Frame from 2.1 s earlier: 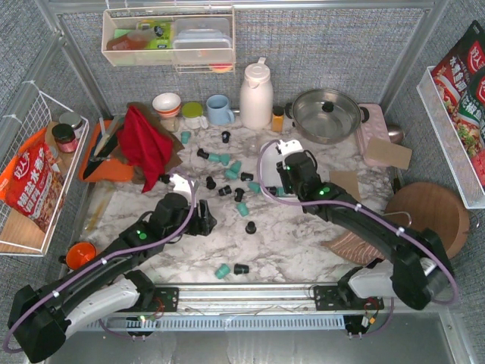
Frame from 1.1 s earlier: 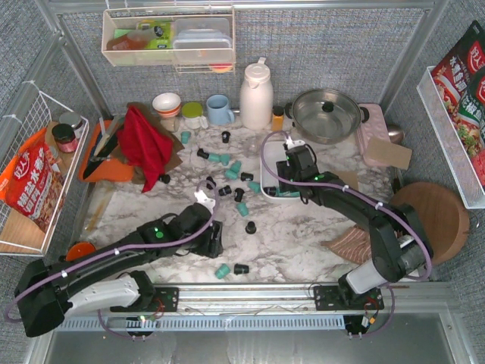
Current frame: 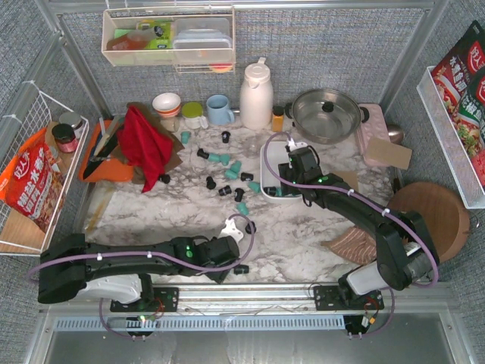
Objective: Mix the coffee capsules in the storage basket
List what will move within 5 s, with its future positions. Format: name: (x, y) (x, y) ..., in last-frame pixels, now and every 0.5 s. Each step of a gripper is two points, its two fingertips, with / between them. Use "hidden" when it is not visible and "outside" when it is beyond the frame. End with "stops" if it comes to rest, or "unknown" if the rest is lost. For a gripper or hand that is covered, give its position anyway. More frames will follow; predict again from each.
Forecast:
robot's left gripper: (216, 266)/(228, 275) (217, 271)/(225, 277) (222, 247)/(229, 251) (245, 192)/(252, 194) (272, 178)/(281, 181) (264, 184)/(275, 187) (238, 177)/(253, 182) (204, 187)/(223, 190) (183, 191)/(204, 190) stops
robot's right gripper: (283, 186)/(298, 183) (284, 188)/(299, 185) (287, 190)/(302, 187) (296, 195)/(311, 192) (301, 190)/(317, 187) (299, 189)/(314, 187) (269, 219)/(285, 209) (236, 245)/(255, 235) (232, 270)/(251, 261) (236, 273)/(250, 266) (243, 255)/(255, 251)

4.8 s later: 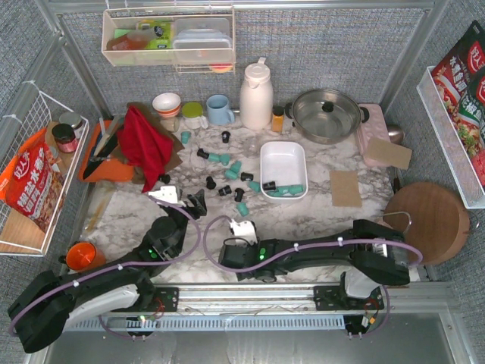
robot's left gripper: (181, 190)/(203, 189) (183, 191)/(205, 190) (206, 190)/(226, 194) (226, 206)/(242, 211) (246, 214)/(262, 221) (246, 218)/(256, 223) (247, 214)/(254, 217) (242, 196)/(250, 199) (260, 162)/(267, 164) (281, 163)/(287, 166) (282, 175)/(290, 178)
robot's right gripper: (240, 270)/(253, 265) (256, 228)/(268, 224) (274, 188)/(288, 185) (279, 188)/(296, 185) (296, 187)/(314, 185) (295, 187)/(313, 185) (296, 186)/(314, 185) (300, 186)/(318, 185) (302, 186)/(321, 186) stops

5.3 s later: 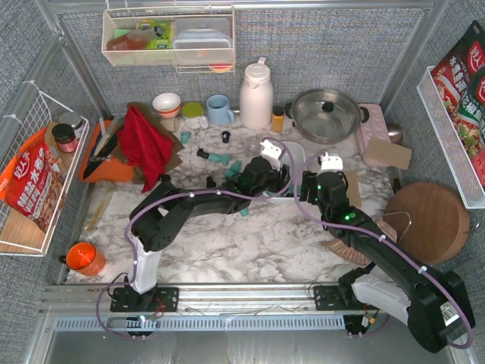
teal coffee capsule: (243, 210) (243, 210) (243, 210) hidden hidden hidden hidden hidden hidden hidden (267, 168)
robot's left gripper: (277, 173)/(292, 179) (253, 167)/(270, 174) (233, 192)/(251, 195) (231, 209)/(246, 205) (235, 209)/(249, 203) (233, 211)/(246, 205) (232, 209)/(242, 206) (249, 173)/(260, 173) (270, 164)/(280, 166) (262, 167)/(276, 169) (237, 160)/(262, 160)

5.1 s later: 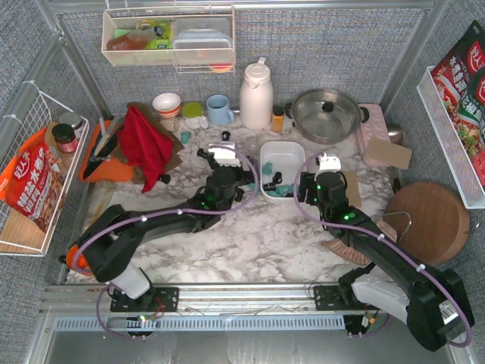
black coffee capsule: (239, 194) (239, 194) hidden hidden hidden hidden hidden hidden hidden (293, 169) (293, 169)
robot's left gripper: (230, 160)/(256, 159) (180, 174)/(208, 168) (153, 192)/(183, 188) (144, 191)/(175, 189) stops
robot's right gripper: (299, 186)/(318, 185) (264, 182)/(282, 178) (234, 183)/(251, 182) (231, 191)/(246, 191) (235, 194)/(245, 193) (237, 189)/(244, 189) (259, 170)/(267, 170) (279, 175)/(290, 178) (273, 176)/(287, 179) (240, 179)/(253, 176) (212, 188)/(229, 181)

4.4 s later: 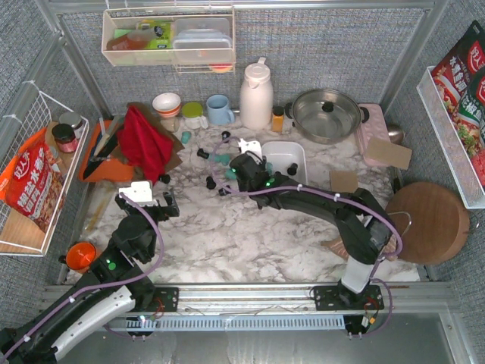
black coffee capsule: (224, 191) hidden hidden hidden hidden hidden hidden (286, 187) stops
robot's left gripper: (141, 191)/(172, 188) (141, 191)/(172, 188) (141, 191)/(171, 188) (141, 191)/(171, 188) (142, 191)/(172, 189) (142, 192)/(172, 190) (168, 183)/(196, 182) (194, 185)/(215, 184) (200, 181)/(219, 178) (204, 186)/(215, 184) (207, 174)/(217, 172)
robot's right gripper: (245, 178)/(258, 175) (213, 188)/(230, 180) (215, 193)/(230, 186) (221, 192)/(231, 187) (259, 176)/(271, 173) (279, 186)/(294, 184) (293, 192)/(310, 189) stops

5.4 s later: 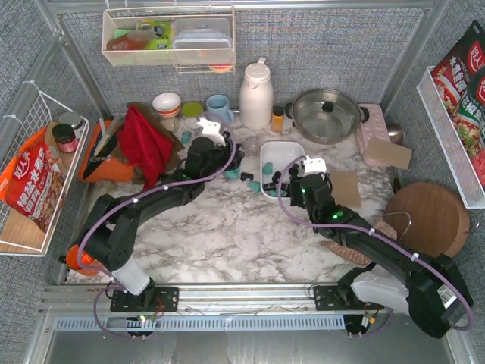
black coffee capsule: (239, 154) (273, 152) (267, 177) (268, 177) (268, 177) (268, 177) (268, 177) (268, 177) (268, 177) hidden hidden
teal coffee capsule: (230, 174) (230, 174) (230, 174) hidden hidden hidden hidden hidden (283, 180) hidden hidden
robot's left gripper: (235, 152)/(244, 153) (271, 153)/(278, 155) (258, 157)/(272, 158) (235, 167)/(251, 169) (225, 170)/(242, 171) (221, 171)/(238, 174) (224, 171)/(237, 172) (249, 153)/(261, 155) (267, 157)/(281, 162) (258, 160)/(274, 164) (214, 167)/(234, 169)
robot's right gripper: (295, 189)/(312, 188) (297, 189)/(315, 187) (297, 189)/(315, 187) (296, 189)/(314, 188) (296, 190)/(314, 188) (296, 191)/(314, 189) (296, 191)/(314, 189) (296, 190)/(314, 188) (296, 189)/(314, 188) (295, 190)/(314, 188) (283, 194)/(299, 190)

